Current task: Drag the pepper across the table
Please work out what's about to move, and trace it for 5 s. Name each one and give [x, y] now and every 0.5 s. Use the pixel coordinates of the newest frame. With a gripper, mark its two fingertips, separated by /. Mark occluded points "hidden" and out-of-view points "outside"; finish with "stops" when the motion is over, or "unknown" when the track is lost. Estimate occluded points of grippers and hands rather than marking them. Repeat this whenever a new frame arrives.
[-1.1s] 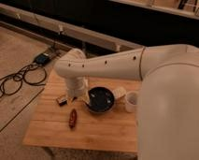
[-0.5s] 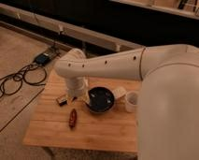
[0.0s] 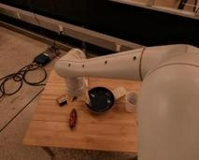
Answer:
dark red pepper: [73, 119] [73, 119] [73, 119] [73, 119] [73, 119] [73, 119] [73, 119] [73, 119] [73, 119] [72, 123] [71, 133]
robot's right gripper: [70, 105]/[90, 103] [70, 105]/[90, 103] [70, 106]/[90, 103] [70, 107]/[88, 104] [67, 115]/[86, 113] [65, 124]/[83, 121] [63, 127]/[81, 124] [64, 127]/[81, 124] [71, 127]/[76, 126] [73, 130]/[74, 130] [72, 139]/[73, 139]

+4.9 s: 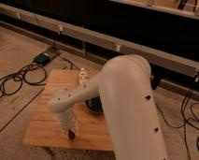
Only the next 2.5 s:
dark red pepper: [71, 130] [68, 141] [64, 149] hidden hidden hidden
robot's right gripper: [72, 137]/[74, 137] [69, 147]/[71, 147] [65, 158]/[67, 158] outside outside outside

